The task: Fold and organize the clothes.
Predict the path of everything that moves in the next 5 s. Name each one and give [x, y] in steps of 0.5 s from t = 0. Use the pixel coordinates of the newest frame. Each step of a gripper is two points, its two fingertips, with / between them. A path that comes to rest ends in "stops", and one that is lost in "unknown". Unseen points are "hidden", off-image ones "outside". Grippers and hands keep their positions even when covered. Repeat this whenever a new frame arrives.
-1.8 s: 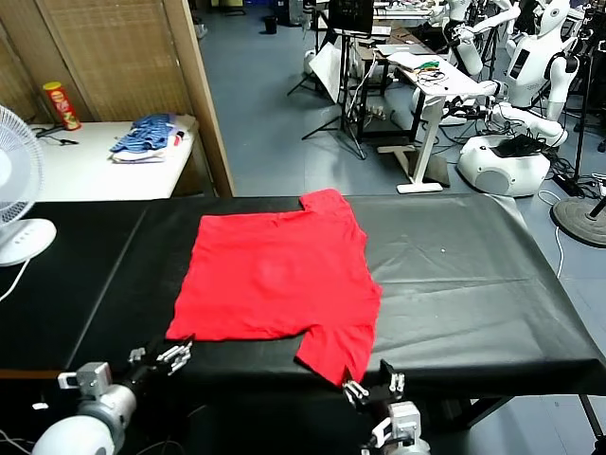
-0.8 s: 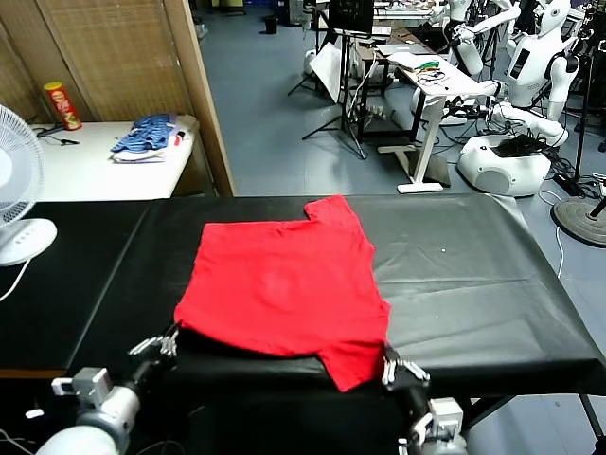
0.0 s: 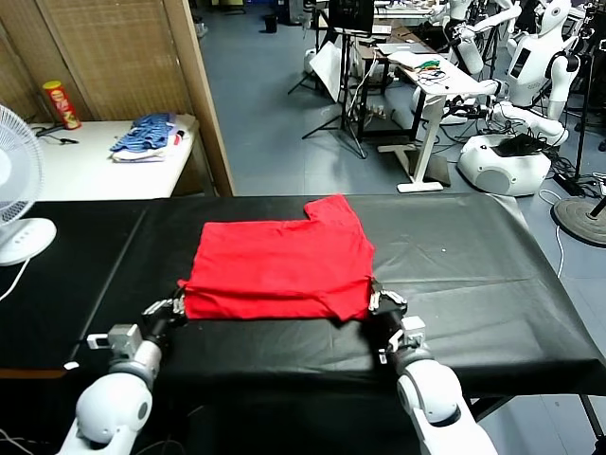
red T-shirt: [284, 266] [286, 266] [286, 266] [290, 272] [293, 288] [294, 298] [294, 298] [294, 298] [294, 298] [294, 296] [293, 304]
robot's left gripper: [184, 287]/[187, 287] [169, 298]/[199, 297] [173, 312]/[200, 309] [186, 322]/[190, 322] [183, 347]/[191, 348] [161, 330]/[201, 333] [175, 246]/[208, 245] [205, 247]/[234, 243] [215, 248]/[223, 248] [212, 245]/[215, 245] [202, 248]/[205, 248]
robot's right gripper: [370, 284]/[362, 285] [392, 306]/[358, 315] [373, 321]/[369, 322] [394, 344]/[391, 345] [409, 352]/[384, 359] [418, 279]/[380, 288] [395, 217]/[364, 221] [374, 220]/[346, 224] [355, 227]/[349, 228] [357, 220]/[355, 221] [380, 242]/[377, 242]

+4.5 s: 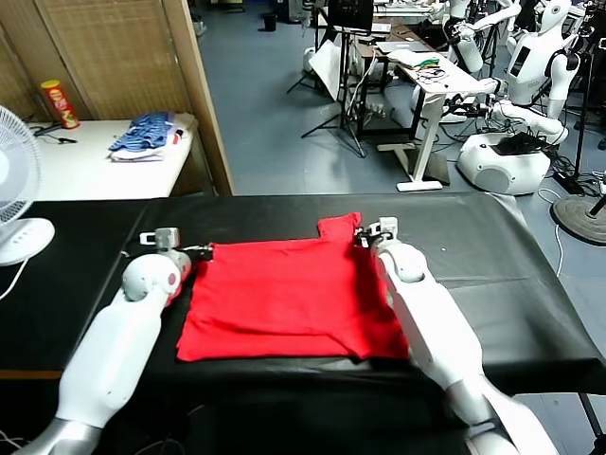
red T-shirt: [294, 296] [293, 304] [292, 312] [291, 319] [291, 319] [291, 319] [289, 316] [284, 309] [284, 312] [283, 315] [252, 312]
robot's left gripper: [212, 245]/[215, 245] [202, 248]/[205, 248] [193, 274]/[196, 274] [190, 311]/[193, 311] [179, 306]/[208, 310] [190, 290]/[221, 289] [202, 284]/[205, 283] [189, 268]/[199, 267] [174, 280]/[204, 274] [181, 303]/[211, 299] [196, 306]/[201, 306]
robot's right gripper: [357, 220]/[355, 221] [380, 242]/[377, 242] [381, 286]/[378, 286] [376, 311]/[373, 312] [402, 276]/[368, 284] [396, 274]/[363, 278] [376, 275]/[369, 276] [378, 280]/[358, 282] [394, 281]/[359, 286] [394, 280]/[359, 285] [393, 276]/[357, 282]

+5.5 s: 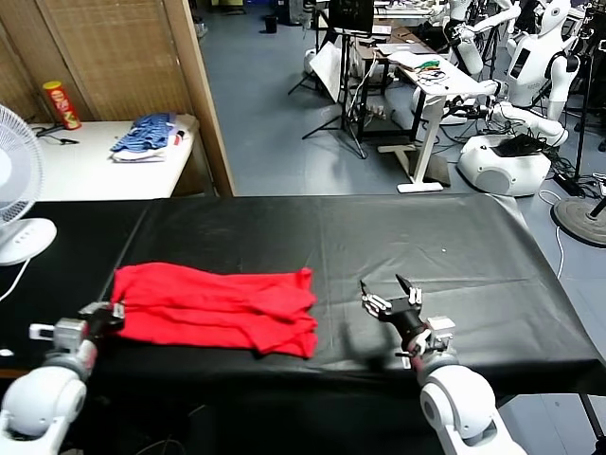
red T-shirt: [214, 309] [239, 307] [254, 311] [261, 312] [262, 312] [262, 312] [262, 312] [262, 312] [262, 312] [243, 310] [155, 288]
robot's left gripper: [123, 292]/[127, 292] [202, 292]/[206, 292] [266, 296]/[270, 296] [286, 305]/[292, 305] [264, 291]/[296, 290] [195, 289]/[232, 290] [185, 293]/[222, 293] [201, 300]/[232, 295] [211, 306]/[231, 294] [208, 301]/[211, 300] [118, 270]/[122, 270]
robot's right gripper: [391, 278]/[356, 284] [396, 282]/[361, 287] [395, 282]/[360, 287] [399, 279]/[363, 284] [357, 277]/[324, 287] [290, 282]/[260, 303] [328, 264]/[295, 279] [369, 271]/[333, 280] [378, 271]/[341, 279] [387, 274]/[350, 282] [385, 278]/[348, 286]

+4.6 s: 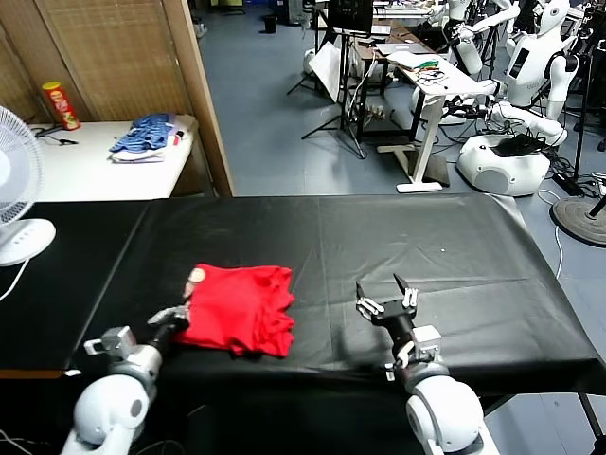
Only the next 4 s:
red T-shirt: [238, 309] [134, 282] [166, 291] [187, 301] [206, 308] [215, 305] [235, 299] [243, 297] [243, 297]
robot's left gripper: [196, 298]/[199, 297] [98, 258]/[103, 259] [188, 282]/[192, 283] [240, 289]/[275, 303] [212, 287]/[251, 299] [193, 290]/[235, 300] [190, 300]/[232, 308] [177, 327]/[218, 332] [161, 370]/[204, 370]
robot's right gripper: [389, 276]/[352, 283] [384, 278]/[347, 286] [384, 283]/[347, 290] [342, 302]/[309, 311] [279, 309]/[249, 317] [267, 290]/[264, 291] [332, 270]/[306, 290] [398, 317]/[358, 331] [430, 387]/[384, 393]

